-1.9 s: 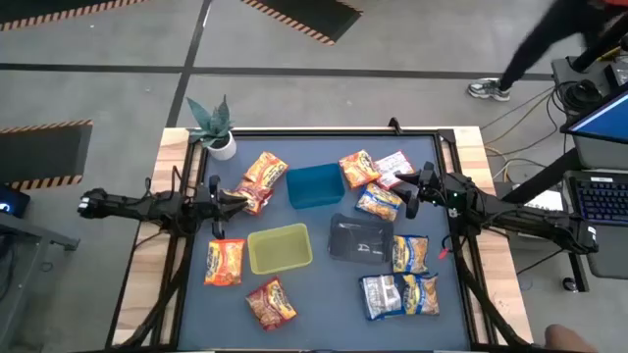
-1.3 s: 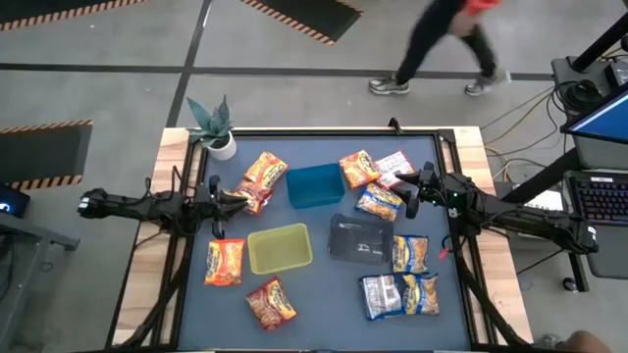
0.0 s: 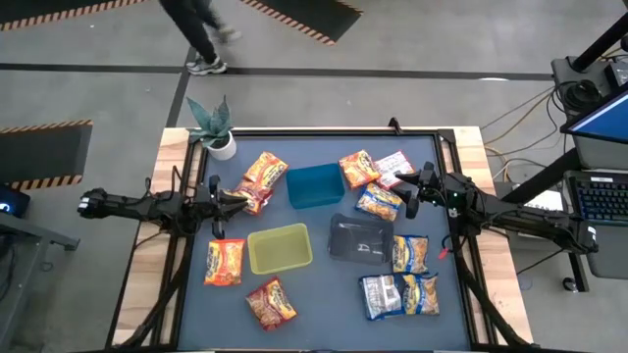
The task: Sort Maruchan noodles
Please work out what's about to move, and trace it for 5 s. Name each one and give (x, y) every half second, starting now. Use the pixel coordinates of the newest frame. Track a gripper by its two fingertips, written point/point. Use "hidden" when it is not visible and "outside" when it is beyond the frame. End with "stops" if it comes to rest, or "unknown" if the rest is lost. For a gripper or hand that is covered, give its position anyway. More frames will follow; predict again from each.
robot's left gripper: (248, 201)/(248, 203) (248, 201)/(248, 203) (248, 201)/(248, 203) (248, 201)/(248, 203) (247, 198)/(247, 200) (230, 175)/(229, 177) (233, 174)/(232, 175) (248, 183)/(251, 185) (252, 188)/(265, 192) (256, 192)/(268, 198) (257, 196)/(268, 202)
robot's right gripper: (388, 190)/(393, 180) (388, 190)/(393, 180) (388, 190)/(393, 180) (390, 182)/(395, 173) (392, 163)/(397, 153) (372, 155)/(378, 145) (357, 147)/(364, 136) stops

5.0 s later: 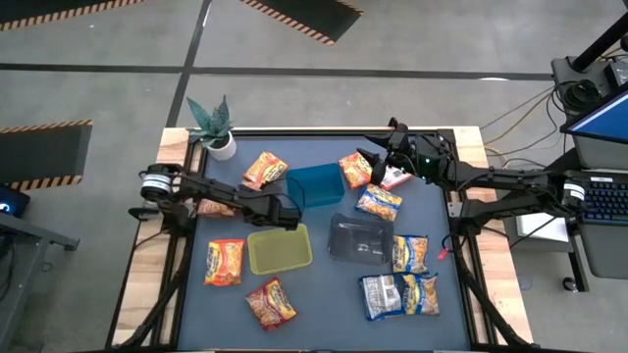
dark red noodle packet: (251, 197) (251, 197) (252, 195) (253, 191) (256, 187) (269, 203) (276, 220) (273, 237) (271, 255) stops
robot's left gripper: (257, 196)/(268, 202) (257, 197)/(265, 202) (256, 199)/(256, 199) (252, 178)/(252, 178) (257, 171)/(257, 171) (274, 177)/(274, 177) (275, 228)/(275, 228) (274, 238)/(274, 238) (270, 248)/(270, 248) (264, 247)/(264, 247) (258, 247)/(261, 247)

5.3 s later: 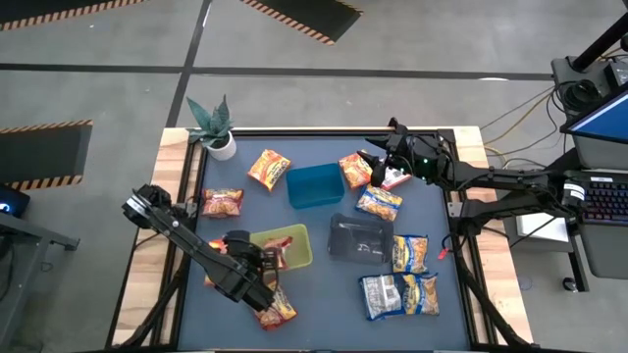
robot's left gripper: (246, 248)/(252, 248) (276, 244)/(281, 247) (283, 239)/(290, 247) (287, 242)/(292, 248) (280, 242)/(280, 243) (252, 234)/(252, 234) (267, 235)/(267, 235) (283, 237)/(283, 237) (273, 226)/(273, 226) (271, 197)/(271, 197) (282, 176)/(282, 176)
robot's right gripper: (357, 151)/(364, 139) (357, 151)/(364, 139) (357, 151)/(364, 139) (357, 151)/(364, 140) (357, 152)/(364, 140) (357, 151)/(364, 140) (357, 151)/(364, 140) (358, 151)/(365, 140) (356, 154)/(363, 144) (344, 157)/(353, 150) (356, 163)/(366, 156)

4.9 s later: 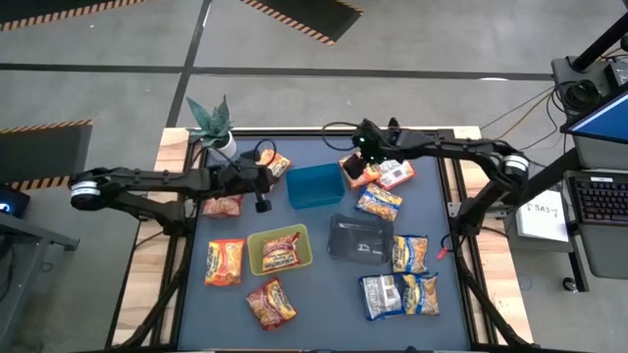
robot's right gripper: (352, 161)/(361, 153) (361, 165)/(370, 158) (361, 152)/(371, 147) (352, 149)/(360, 146) (356, 156)/(365, 152) (366, 161)/(375, 157) (362, 162)/(370, 158) (361, 164)/(368, 161) (357, 166)/(363, 162) (357, 163)/(359, 161) (357, 156)/(357, 156)

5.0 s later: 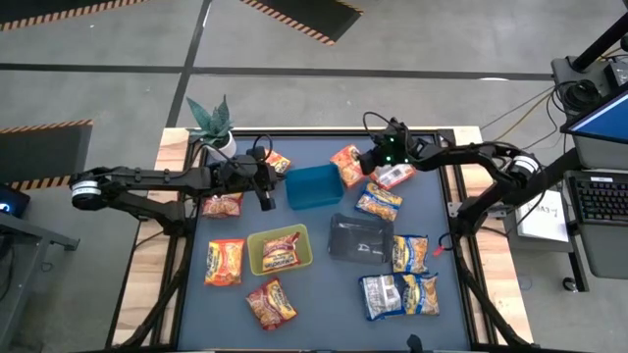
orange noodle packet: (349, 166) (351, 149) (350, 162) (364, 201) (374, 229) (373, 229) (370, 226) (368, 229) (374, 248) (375, 243) (376, 236)
robot's left gripper: (286, 176)/(286, 176) (287, 175)/(287, 175) (289, 167)/(289, 167) (289, 166)/(289, 166) (289, 167)/(289, 167) (289, 167)/(289, 167) (293, 173)/(293, 173) (298, 178)/(298, 178) (299, 166)/(299, 166) stops
robot's right gripper: (357, 156)/(357, 156) (362, 142)/(362, 142) (362, 154)/(362, 154) (368, 184)/(368, 184) (378, 216)/(378, 216) (368, 211)/(368, 211) (367, 202)/(367, 202) (366, 216)/(366, 216) (381, 237)/(381, 237) (378, 227)/(378, 227) (379, 218)/(379, 218)

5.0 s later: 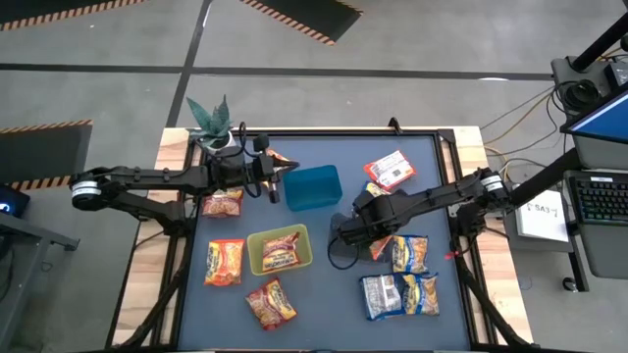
orange noodle packet: (376, 236) (375, 233) (382, 243) (382, 242) (370, 243) (358, 244) stops
robot's left gripper: (298, 164)/(298, 164) (306, 184)/(306, 184) (318, 185)/(318, 185) (317, 184)/(317, 184) (317, 185)/(317, 185) (317, 185)/(317, 185) (310, 184)/(310, 184) (300, 182)/(300, 182) stops
robot's right gripper: (379, 218)/(379, 218) (381, 217)/(381, 217) (390, 229)/(390, 229) (391, 226)/(392, 226) (388, 225)/(392, 223) (380, 219)/(383, 217) (366, 186)/(366, 186) (378, 187)/(383, 184) (391, 187)/(401, 184) (397, 191)/(407, 189) (396, 199)/(404, 199)

